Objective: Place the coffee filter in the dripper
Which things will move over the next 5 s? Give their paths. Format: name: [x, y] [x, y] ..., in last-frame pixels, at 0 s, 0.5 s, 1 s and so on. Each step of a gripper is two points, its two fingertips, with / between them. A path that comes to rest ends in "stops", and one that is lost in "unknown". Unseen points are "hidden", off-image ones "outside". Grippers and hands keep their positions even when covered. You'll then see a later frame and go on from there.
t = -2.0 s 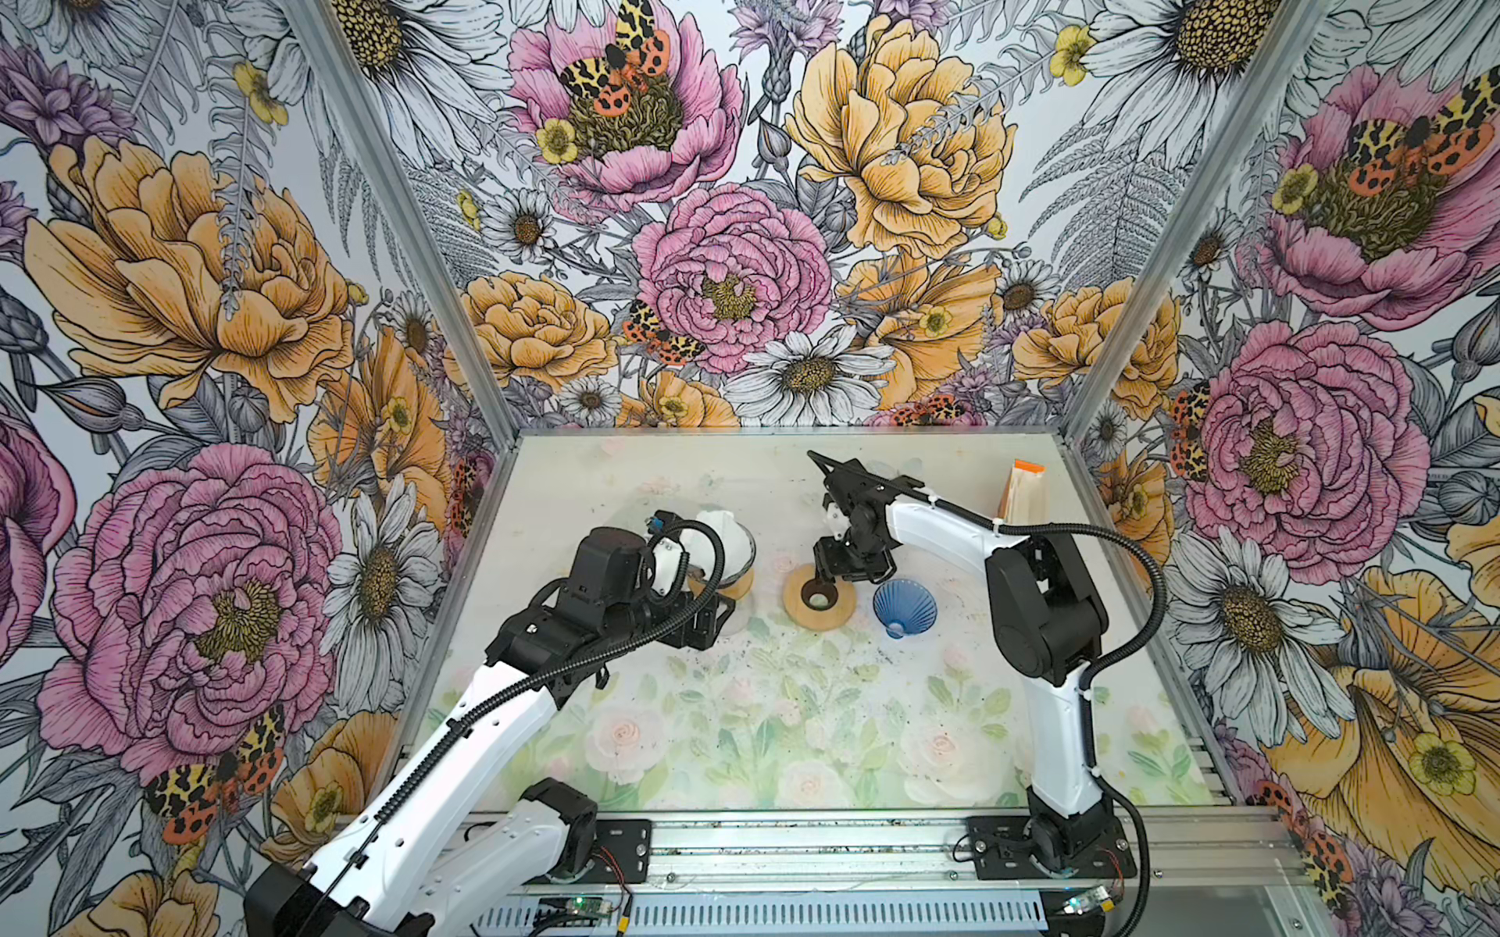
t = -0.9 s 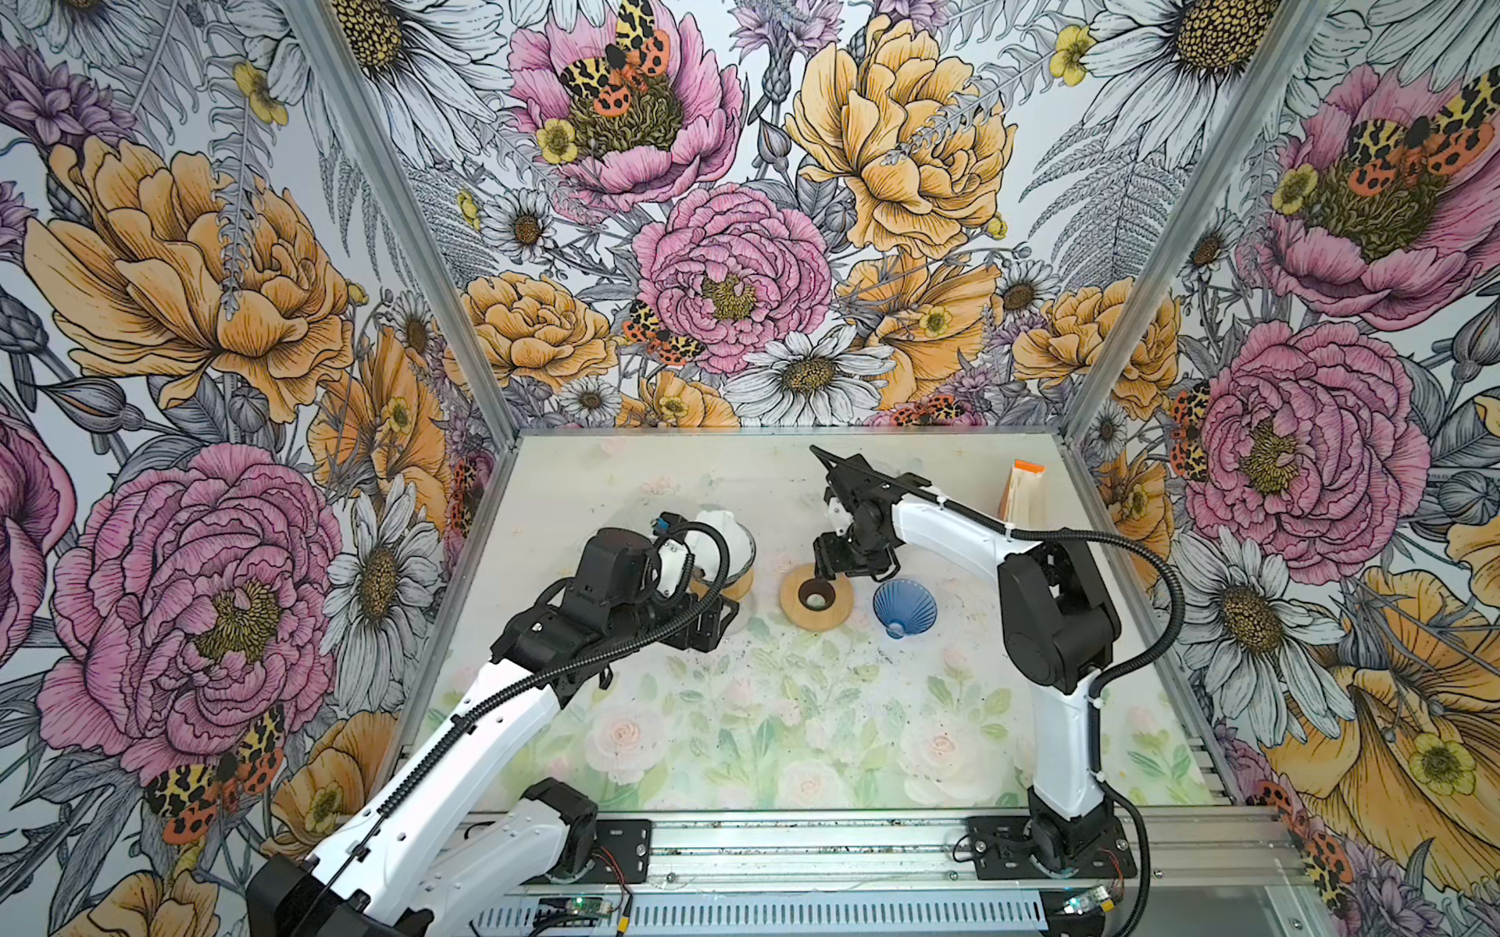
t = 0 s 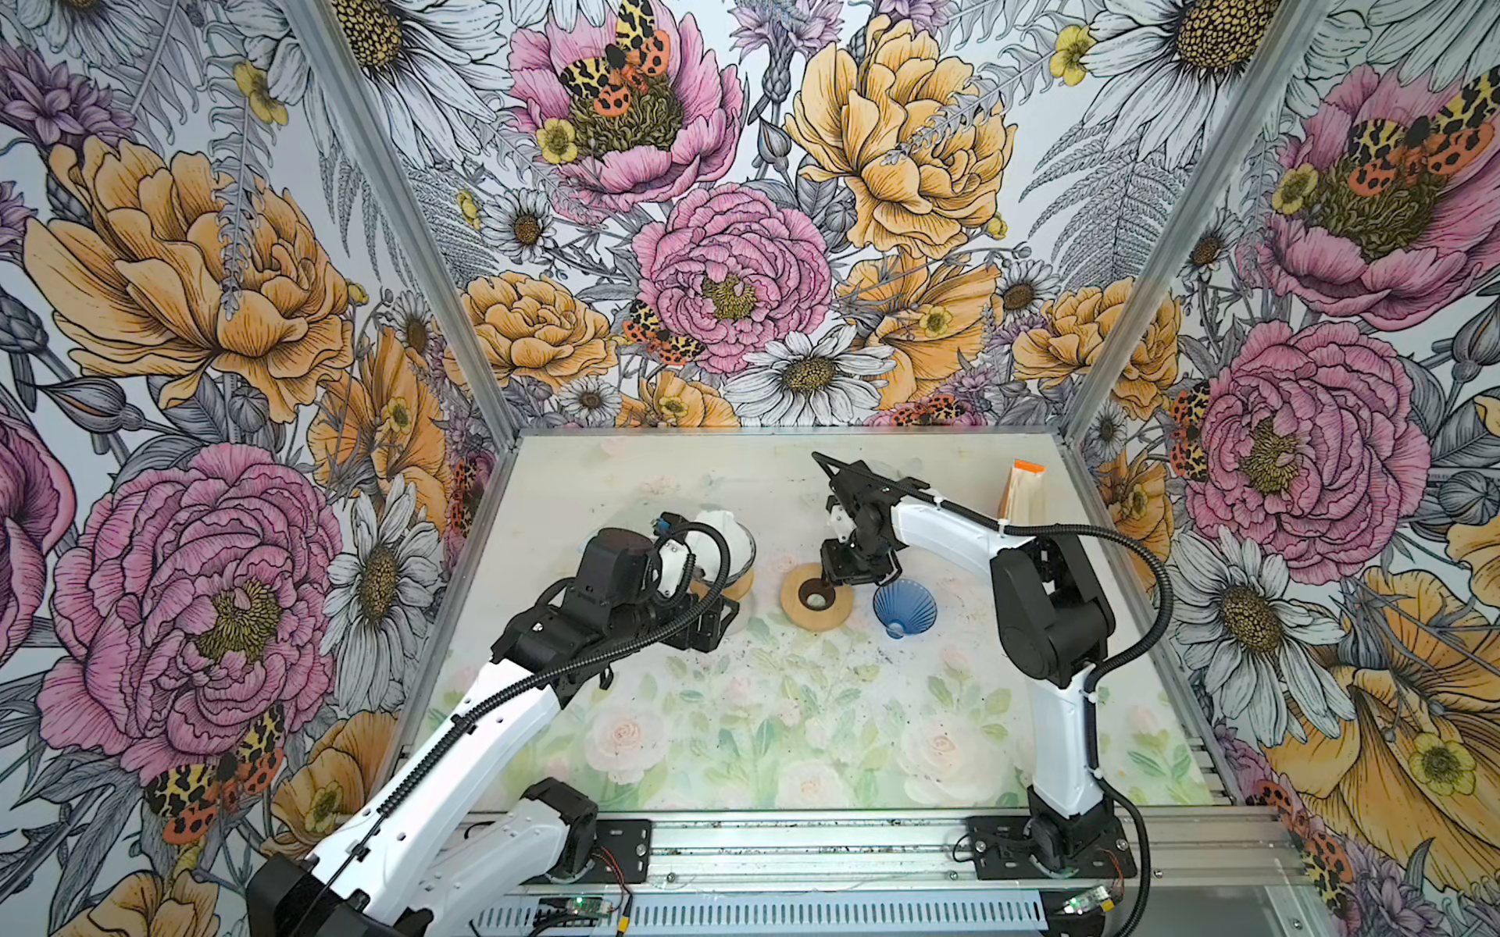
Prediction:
wooden ring holder: [816, 597] [813, 597] [812, 597] [811, 590] [818, 556] [851, 513] [892, 482] [885, 490] [881, 493] [877, 498] [867, 506]
robot's left gripper: [681, 592]/[736, 609] [681, 592]/[736, 609] [681, 592]/[737, 610] [685, 584]/[741, 603] [690, 557]/[748, 577] [720, 517]/[779, 539] [744, 507]/[801, 529] stops
robot's right gripper: [824, 585]/[849, 582] [820, 587]/[847, 584] [823, 592]/[845, 589] [828, 586]/[848, 582] [830, 559]/[851, 556] [874, 508]/[895, 508] [909, 479]/[929, 482] [900, 489]/[920, 492] [896, 493]/[915, 495] [891, 497]/[912, 499] [881, 503]/[901, 504]

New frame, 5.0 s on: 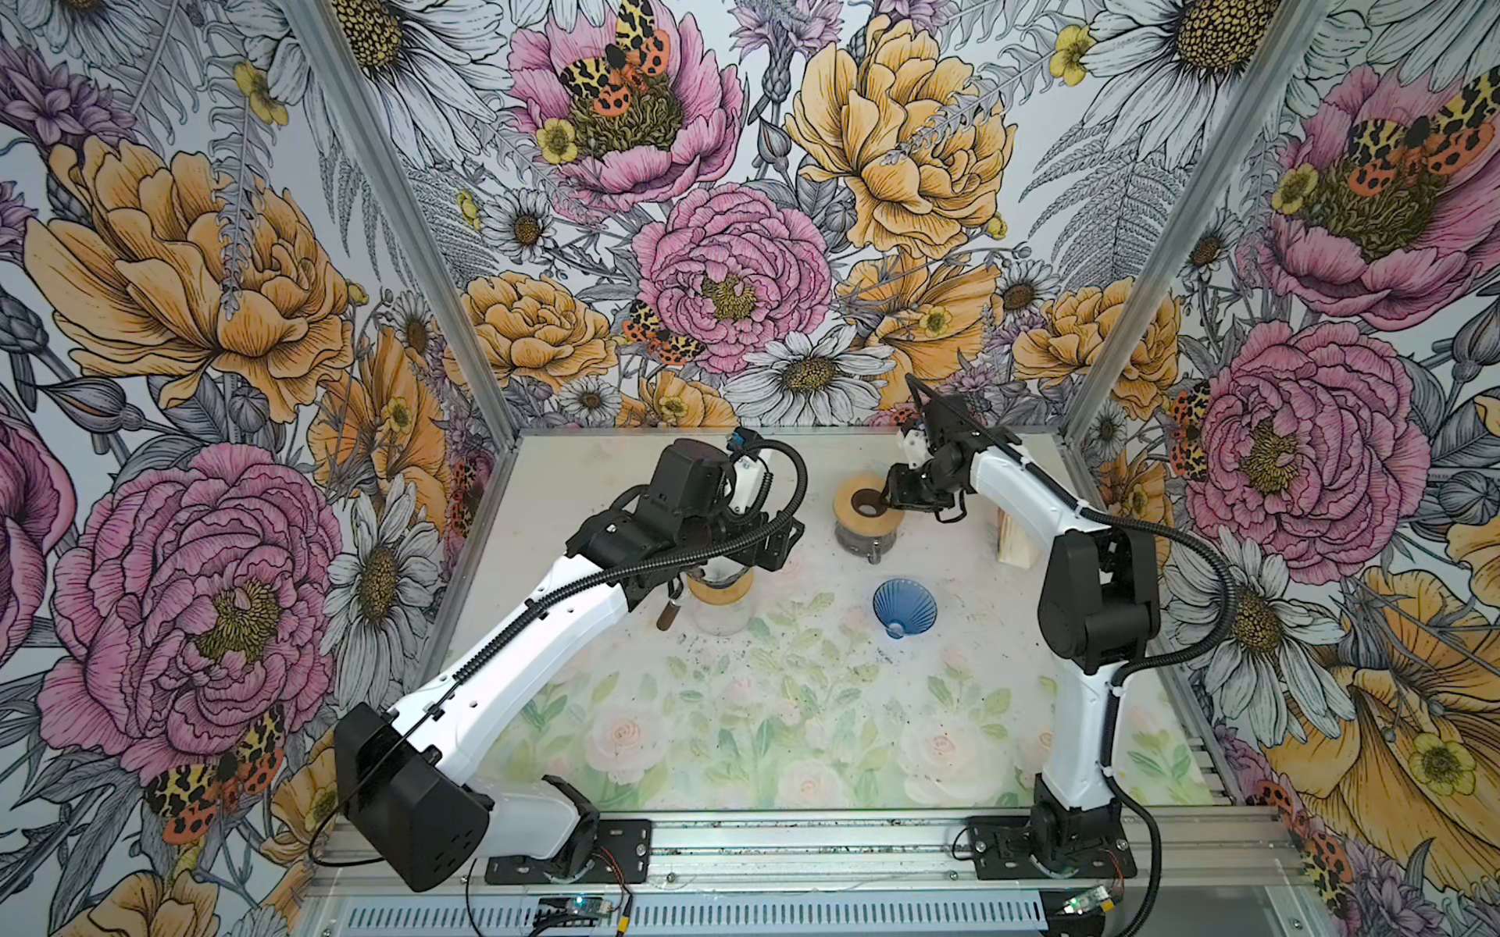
blue ribbed dripper: [905, 609] [905, 609] [905, 609] [905, 609] [905, 609] [905, 609] [902, 609] [900, 607] [899, 605] [898, 603] [895, 578]
robot's left gripper: [744, 508]/[801, 530] [745, 509]/[802, 531] [753, 495]/[809, 519] [747, 507]/[803, 535] [745, 543]/[801, 571] stops
robot's right gripper: [881, 503]/[901, 504] [877, 512]/[904, 514] [883, 486]/[917, 488] [909, 532]/[944, 535] [923, 595]/[955, 600] [911, 609]/[934, 613] [911, 611]/[924, 614] [915, 611]/[923, 613] [916, 610]/[921, 611] [916, 606]/[920, 606] [916, 596]/[919, 596]

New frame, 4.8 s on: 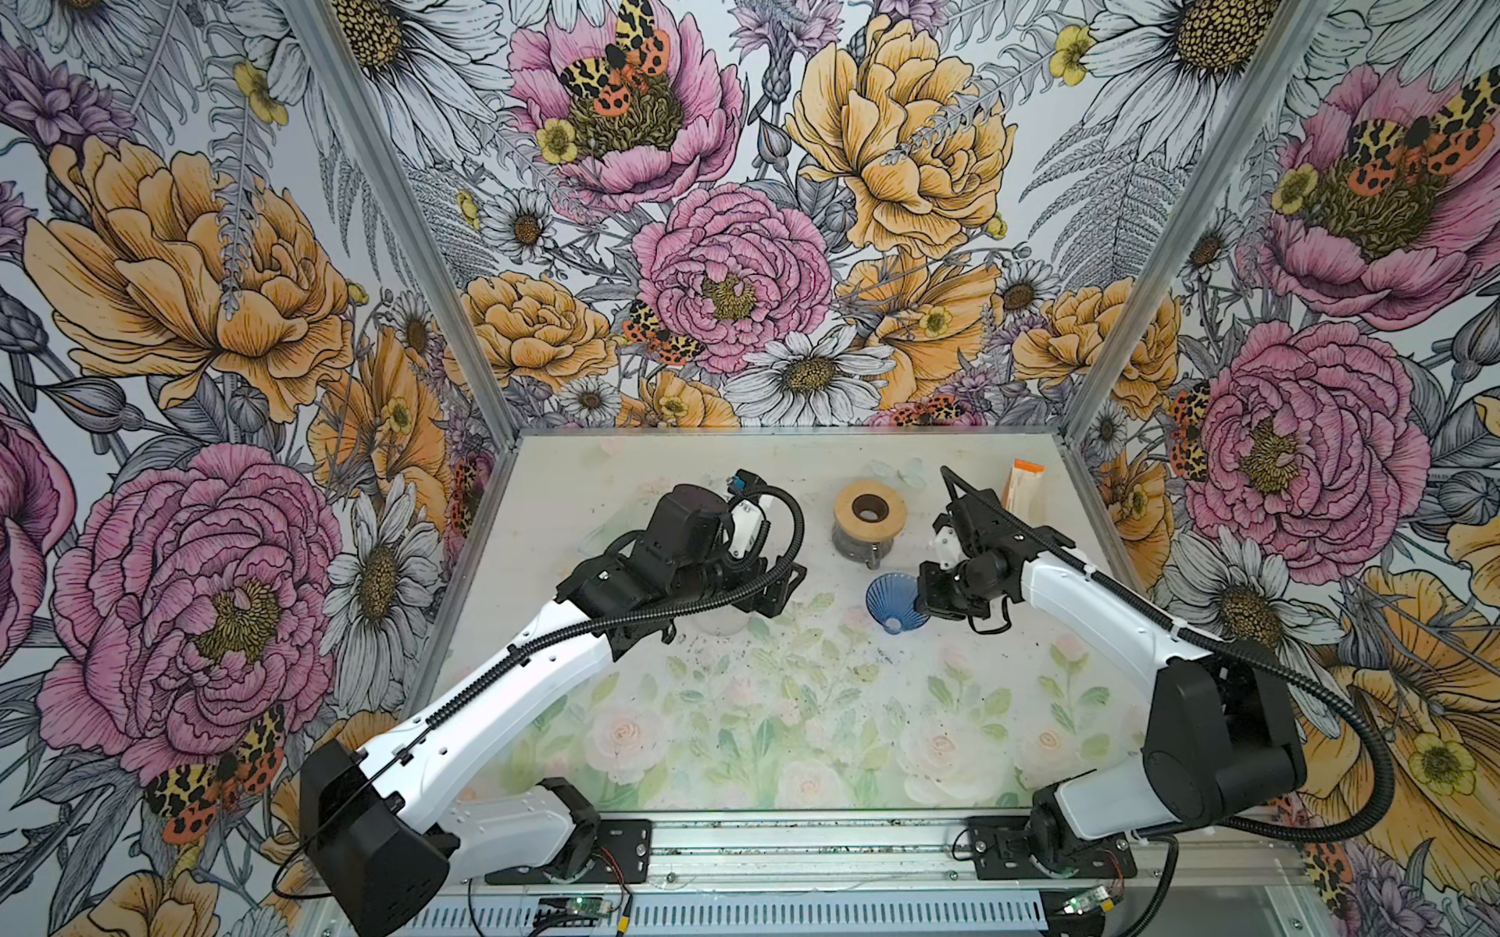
wooden ring holder: [870, 511] [870, 511] [870, 512] [870, 513] [870, 515] [876, 537] [877, 562] [872, 576] stops
blue ribbed dripper: [898, 602] [891, 542] [885, 513] [880, 506] [875, 499] [879, 519] [882, 545] [879, 558] stops
gray glass carafe: [862, 536] [862, 536] [862, 537] [862, 538] [862, 539] [869, 561] [870, 587] [865, 600] stops
robot's left gripper: [748, 547]/[803, 574] [752, 524]/[809, 551] [758, 498]/[815, 523] [766, 493]/[819, 516] [769, 495]/[822, 516] [773, 487]/[825, 509] [775, 485]/[827, 507] [785, 494]/[837, 516] [800, 504]/[845, 519] [826, 534]/[856, 541] [842, 544]/[863, 548]
robot's right gripper: [916, 607]/[919, 608] [912, 553]/[915, 554] [907, 493]/[910, 493] [895, 491]/[897, 492] [891, 500]/[894, 500] [899, 519]/[902, 519] [900, 550]/[904, 550] [891, 561]/[899, 560] [908, 535]/[924, 533] stops

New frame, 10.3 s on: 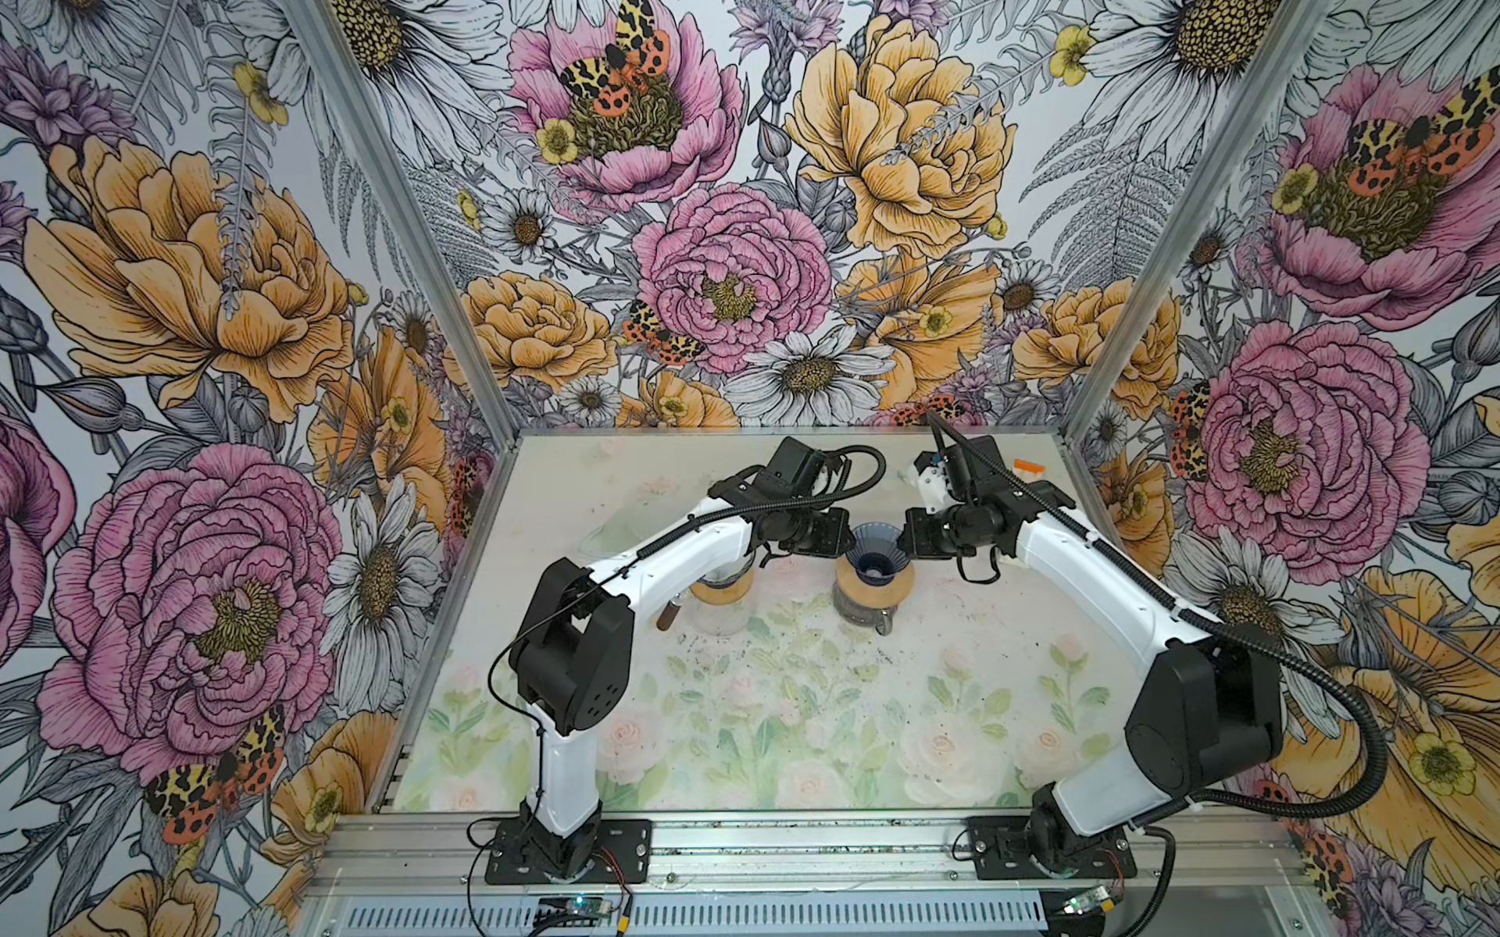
robot's left gripper: [846, 543]/[854, 544] [847, 543]/[855, 544] [848, 544]/[854, 545] [848, 544]/[856, 545] [846, 541]/[858, 542] [842, 530]/[861, 532] [818, 488]/[863, 499] [792, 505]/[844, 524] [790, 511]/[843, 531] [794, 518]/[848, 537] [806, 518]/[859, 538]
robot's right gripper: [902, 544]/[905, 544] [903, 546]/[905, 546] [901, 546]/[904, 546] [899, 546]/[903, 547] [896, 540]/[910, 541] [902, 527]/[920, 529] [973, 504]/[995, 507] [1031, 534]/[1048, 541] [1033, 548]/[1044, 553] [1024, 549]/[1033, 554] [1021, 542]/[1028, 546]

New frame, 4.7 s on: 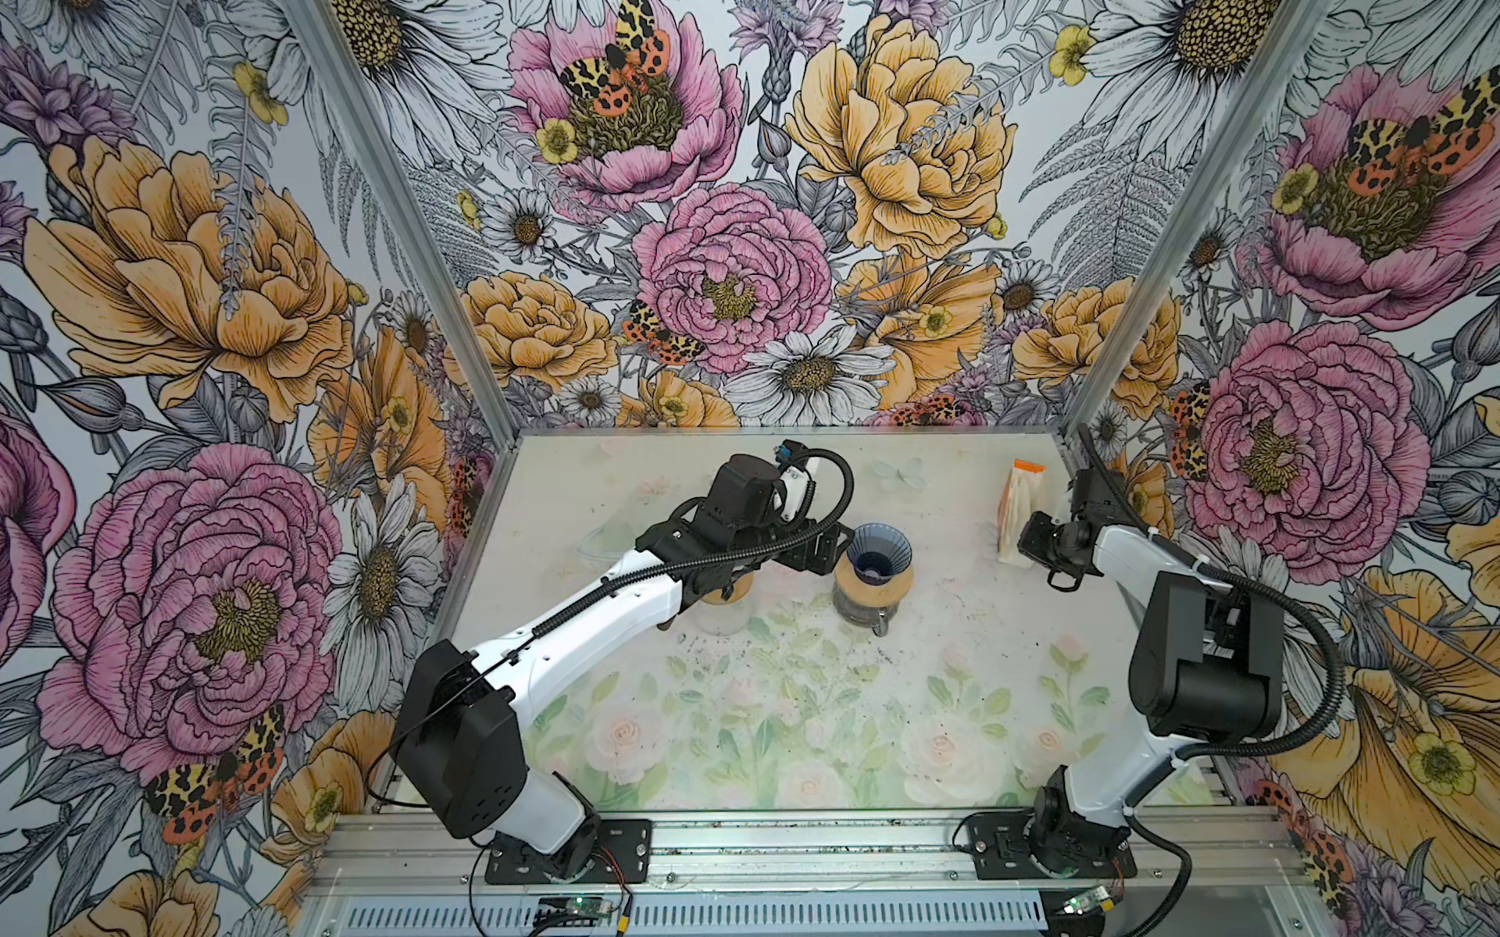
white paper coffee filter: hidden hidden hidden [1015, 531] [1016, 535] [1017, 536] [1017, 536] [1018, 536] [1020, 534] [1007, 517] [992, 498]
robot's right gripper: [1023, 544]/[1032, 549] [1021, 538]/[1027, 542] [1020, 540]/[1022, 542] [1023, 543]/[1025, 544] [1023, 560]/[1028, 564] [1024, 554]/[1032, 559] [1035, 546]/[1036, 547] [1044, 536]/[1045, 537] [1049, 532]/[1051, 533] [1055, 517]/[1057, 518] [1005, 510]/[1006, 510]

